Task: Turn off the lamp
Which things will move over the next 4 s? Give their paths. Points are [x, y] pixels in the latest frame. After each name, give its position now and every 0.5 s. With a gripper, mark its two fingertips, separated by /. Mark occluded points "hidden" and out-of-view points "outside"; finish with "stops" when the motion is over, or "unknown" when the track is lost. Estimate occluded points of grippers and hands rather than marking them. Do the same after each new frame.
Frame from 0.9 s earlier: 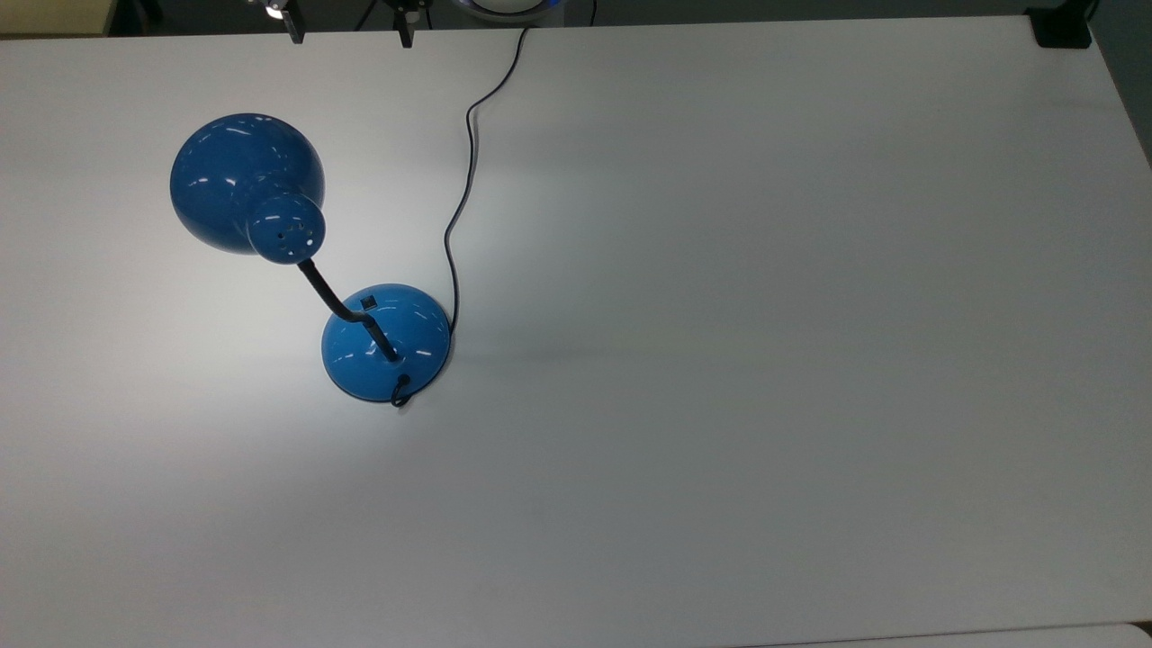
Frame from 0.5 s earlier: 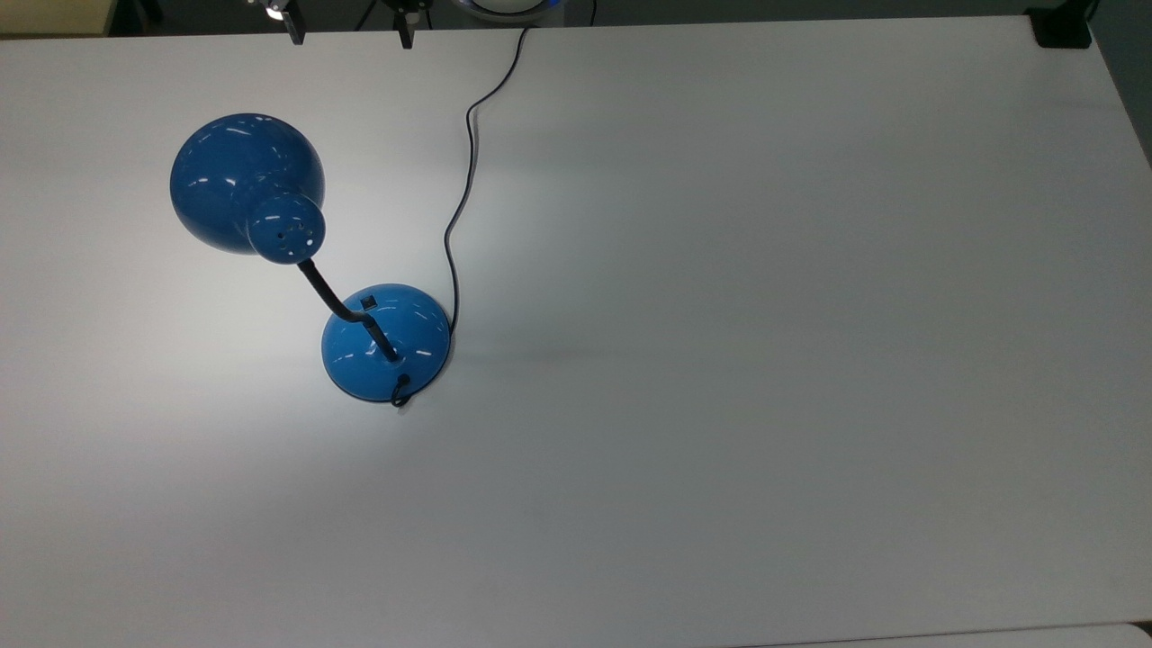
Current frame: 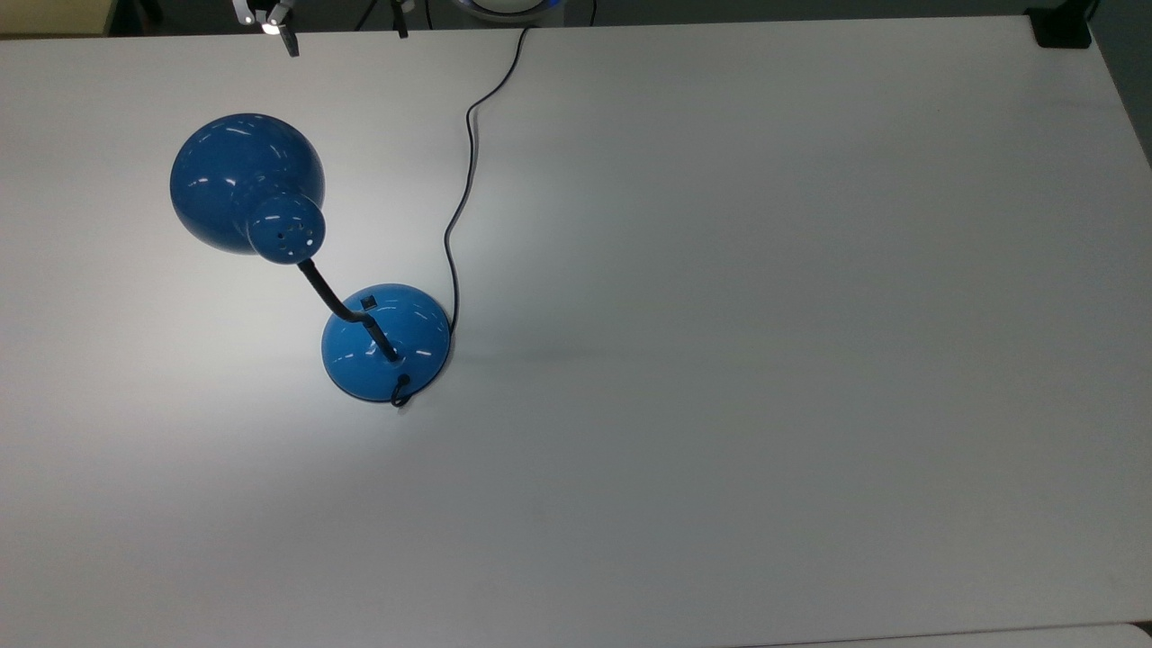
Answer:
gripper: [298, 48]/[396, 31] [299, 112]/[358, 97] [333, 231]/[334, 231] [343, 283]/[344, 283] [362, 294]/[363, 294] [366, 303]/[367, 304] [367, 302]/[367, 302] [377, 265]/[377, 265] [348, 136]/[357, 135]

